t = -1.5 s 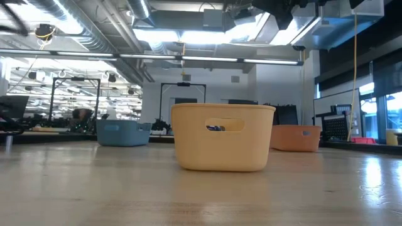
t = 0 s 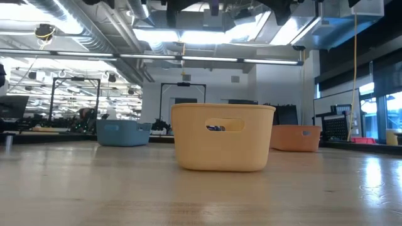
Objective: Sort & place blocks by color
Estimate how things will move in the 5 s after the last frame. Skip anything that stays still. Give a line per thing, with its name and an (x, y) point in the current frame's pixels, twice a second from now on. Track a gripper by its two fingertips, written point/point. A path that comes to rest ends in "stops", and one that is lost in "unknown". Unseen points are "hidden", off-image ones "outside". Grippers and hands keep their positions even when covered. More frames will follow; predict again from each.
purple block: (214, 6) (213, 5) (212, 5) (212, 3) (215, 4) (235, 6) hidden hidden hidden hidden hidden
robot's right gripper: outside (222, 4)/(222, 26) outside/(209, 10) outside/(208, 5) outside/(206, 2) outside/(224, 4) outside outside (258, 1)/(259, 9) (286, 107)/(291, 110) (286, 129)/(294, 132)

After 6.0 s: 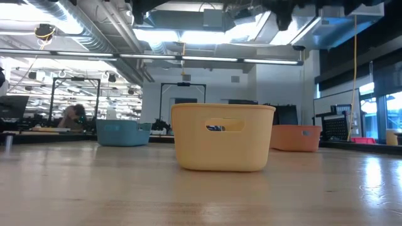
robot's right gripper: outside/(254, 3) outside stops

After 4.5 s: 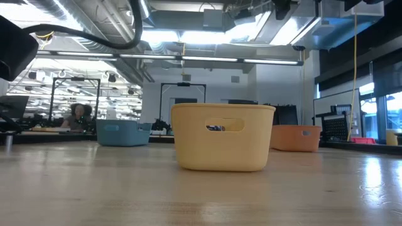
red block: hidden (11, 85) (143, 28) (181, 4) (184, 3) (184, 3) (201, 5) (225, 65) (225, 105) (222, 116) (221, 123)
robot's left gripper: outside outside (144, 35)/(146, 29) (184, 4)/outside (188, 1)/outside (188, 2)/outside (207, 2)/outside (232, 74)/(229, 65) (219, 117)/(215, 111) (217, 120)/(214, 115) (216, 121)/(214, 115)
robot's right gripper: outside outside outside outside outside outside outside outside outside outside/(252, 8) (294, 10)/(287, 35)

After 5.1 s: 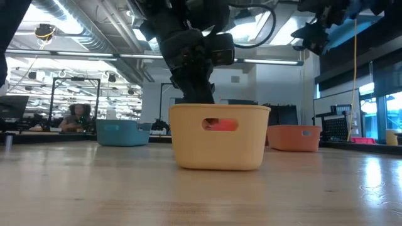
robot's left gripper: (216, 122)/(215, 115) (212, 97)/(213, 84) outside outside outside outside outside outside outside outside outside
robot's right gripper: (297, 11)/(291, 36) (291, 8)/(285, 32) outside/(267, 14) (254, 8)/(255, 30) (211, 88)/(226, 98) (195, 121)/(211, 126) (191, 142)/(208, 145) (206, 148)/(218, 148) (264, 141)/(271, 137) (242, 15)/(243, 29) outside

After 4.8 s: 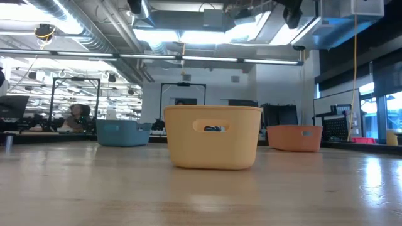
yellow plastic basket: (213, 137) (213, 137) (213, 137) (213, 137) (217, 136) (221, 137) stops
red block: hidden hidden (222, 16) (212, 118) (210, 125) hidden hidden hidden hidden hidden hidden
robot's right gripper: outside outside (233, 14)/(233, 33) (220, 115)/(221, 123) (222, 136)/(225, 140) (218, 90)/(214, 100) (279, 44)/(277, 63) outside outside outside outside

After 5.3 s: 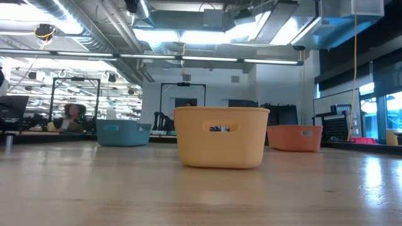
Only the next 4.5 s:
red block: hidden hidden hidden hidden hidden (259, 18) (230, 2) (226, 5) (218, 36) (218, 92)
robot's left gripper: outside outside outside outside outside outside (181, 10)/outside (181, 7)/outside (181, 11)/outside (181, 12)/outside
robot's right gripper: outside outside outside outside outside (248, 3)/(247, 18) outside/(222, 0) outside/(219, 1) (205, 6)/(204, 23) (216, 86)/(213, 101)

